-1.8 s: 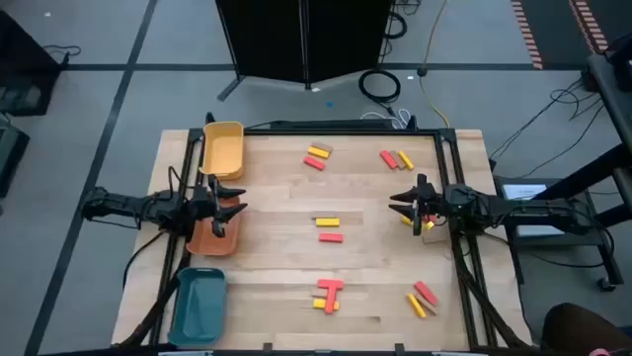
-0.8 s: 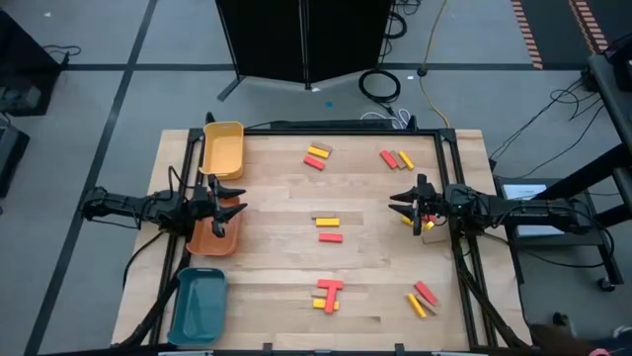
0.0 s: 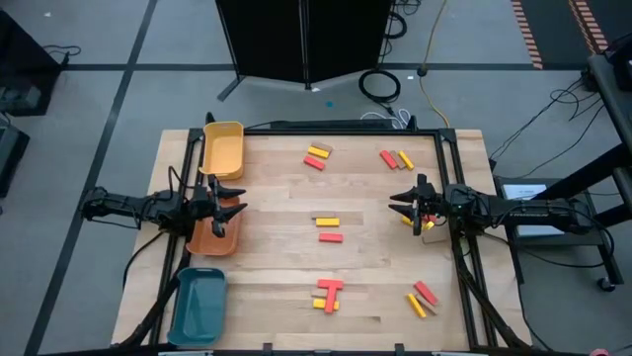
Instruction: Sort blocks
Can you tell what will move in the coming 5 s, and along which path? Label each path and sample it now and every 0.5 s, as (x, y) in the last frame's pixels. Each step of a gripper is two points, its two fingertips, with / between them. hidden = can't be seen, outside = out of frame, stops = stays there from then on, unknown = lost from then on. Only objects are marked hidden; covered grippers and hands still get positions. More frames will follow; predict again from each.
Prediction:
robot's left gripper: (246, 193)/(248, 205) (246, 193)/(248, 205) (246, 193)/(248, 205) (246, 193)/(248, 205) (246, 193)/(247, 204) (247, 195)/(248, 206) (261, 200)/(261, 213) (301, 220)/(300, 235) (327, 261)/(323, 275) (336, 292)/(327, 302) (338, 294)/(326, 300)
robot's right gripper: (388, 205)/(389, 198) (388, 205)/(389, 198) (388, 205)/(389, 198) (389, 197)/(390, 190) (389, 196)/(390, 188) (384, 194)/(385, 187) (361, 205)/(361, 198) (345, 230)/(344, 221) (362, 251)/(362, 243) stops

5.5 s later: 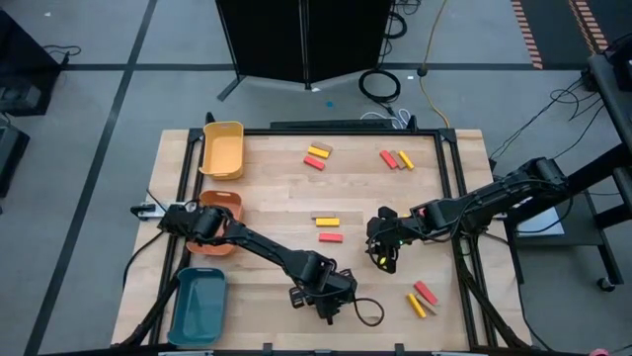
robot's left gripper: (332, 293)/(320, 297) (331, 292)/(319, 296) (328, 293)/(322, 295) (322, 275)/(317, 279) (271, 236)/(270, 242) (216, 213)/(222, 216) (210, 216)/(217, 218) (208, 219)/(219, 224) (230, 223)/(238, 230) (270, 204)/(274, 215) (304, 174)/(305, 186)
robot's right gripper: (366, 252)/(367, 244) (366, 252)/(367, 244) (366, 252)/(367, 244) (369, 251)/(369, 243) (369, 251)/(368, 243) (364, 252)/(363, 243) (363, 249)/(362, 240) (363, 247)/(362, 239) (361, 247)/(360, 239) (355, 246)/(355, 238) (362, 237)/(363, 229)

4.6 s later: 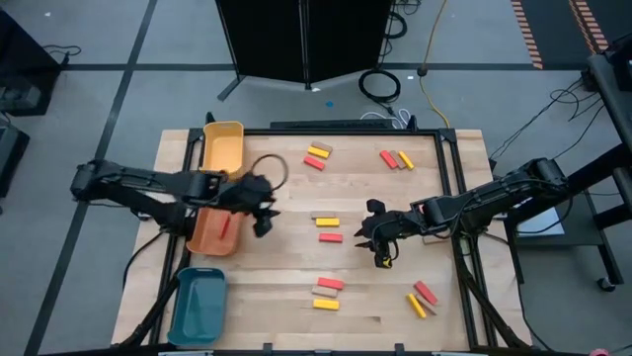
red block: (314, 163) (314, 163) (314, 163) (314, 163) (314, 163) (315, 155) (305, 158) (280, 189) (246, 213) (232, 224) (233, 225)
robot's left gripper: (276, 199)/(280, 211) (307, 167)/(307, 179) (312, 153)/(310, 163) (312, 158)/(309, 168) (309, 160)/(307, 167) (310, 154)/(309, 159) (299, 153)/(299, 159) (270, 193)/(271, 198) (226, 209)/(230, 213) (212, 218)/(217, 221) (211, 214)/(220, 221)
robot's right gripper: (355, 243)/(354, 235) (363, 236)/(364, 228) (364, 234)/(365, 226) (365, 234)/(365, 226) (365, 234)/(365, 226) (363, 234)/(364, 226) (360, 234)/(360, 226) (360, 234)/(360, 226) (356, 232)/(356, 224) (350, 224)/(350, 215) (339, 217)/(340, 208)

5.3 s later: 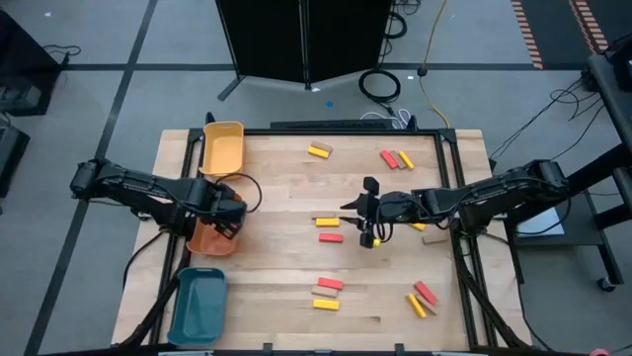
red block: (331, 237) (331, 237) (331, 237) (331, 237) (331, 237) (324, 234) (306, 226) (288, 219) hidden hidden (223, 232)
robot's left gripper: (212, 213)/(223, 222) (264, 193)/(272, 204) (322, 227)/(322, 241) (329, 231)/(329, 245) (327, 230)/(327, 243) (327, 233)/(327, 239) (321, 226)/(322, 232) (281, 217)/(283, 223) (222, 210)/(227, 214) (208, 212)/(215, 216) (208, 210)/(220, 218)
robot's right gripper: (340, 217)/(341, 209) (351, 222)/(352, 214) (369, 234)/(371, 226) (369, 234)/(371, 226) (367, 234)/(368, 226) stops

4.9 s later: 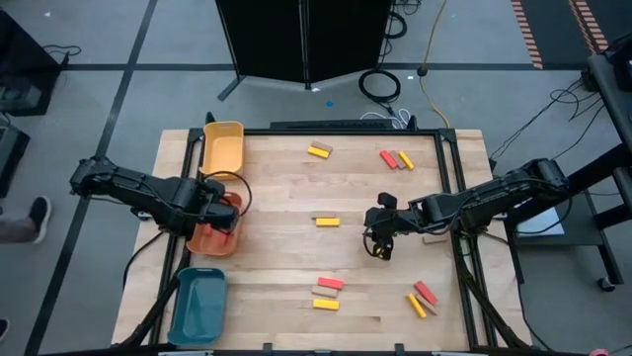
red block: hidden hidden hidden hidden (426, 217) (427, 216) (428, 216) (411, 212) (378, 206) (345, 199) (333, 204)
robot's left gripper: (206, 211)/(218, 218) (255, 201)/(264, 212) (292, 202)/(296, 218) (291, 190)/(294, 206) (289, 196)/(290, 212) (289, 198)/(289, 215) (290, 198)/(289, 215) (290, 198)/(289, 215) (290, 199)/(290, 216) (292, 200)/(291, 216) (309, 201)/(310, 217)
robot's right gripper: (363, 234)/(364, 226) (363, 234)/(364, 226) (391, 238)/(393, 232) (429, 218)/(432, 211) (431, 214)/(434, 208) (424, 216)/(427, 210) (423, 218)/(426, 211) (425, 218)/(427, 213) (401, 203)/(403, 199) (341, 201)/(341, 195) (313, 222)/(312, 215)

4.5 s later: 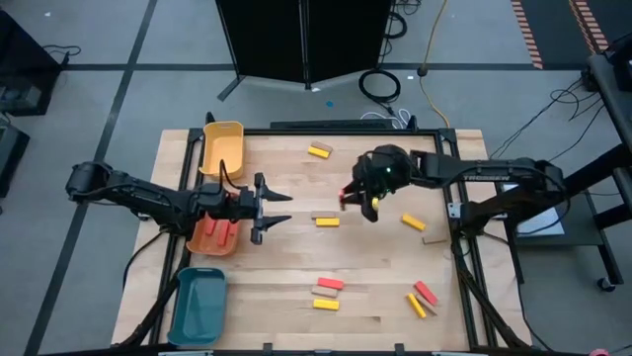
red block: (343, 199) (333, 205) (323, 210) (315, 209) (309, 205) (306, 204) (303, 201) (284, 204) (237, 213) stops
robot's left gripper: (292, 200)/(292, 216) (310, 201)/(310, 217) (311, 201)/(312, 217) (311, 204)/(311, 220) (311, 201)/(311, 217) (311, 202)/(311, 213) (311, 203)/(311, 209) (285, 208)/(286, 214) (223, 225)/(227, 227) (216, 224)/(225, 227) (232, 218)/(241, 225)
robot's right gripper: (339, 202)/(339, 197) (313, 222)/(311, 215) (319, 226)/(318, 220) (312, 213)/(312, 206) (308, 208)/(309, 201) (306, 204)/(307, 197) (307, 207)/(308, 196) (337, 219)/(339, 204) (342, 226)/(343, 212) (342, 226)/(343, 212) (343, 235)/(344, 221)

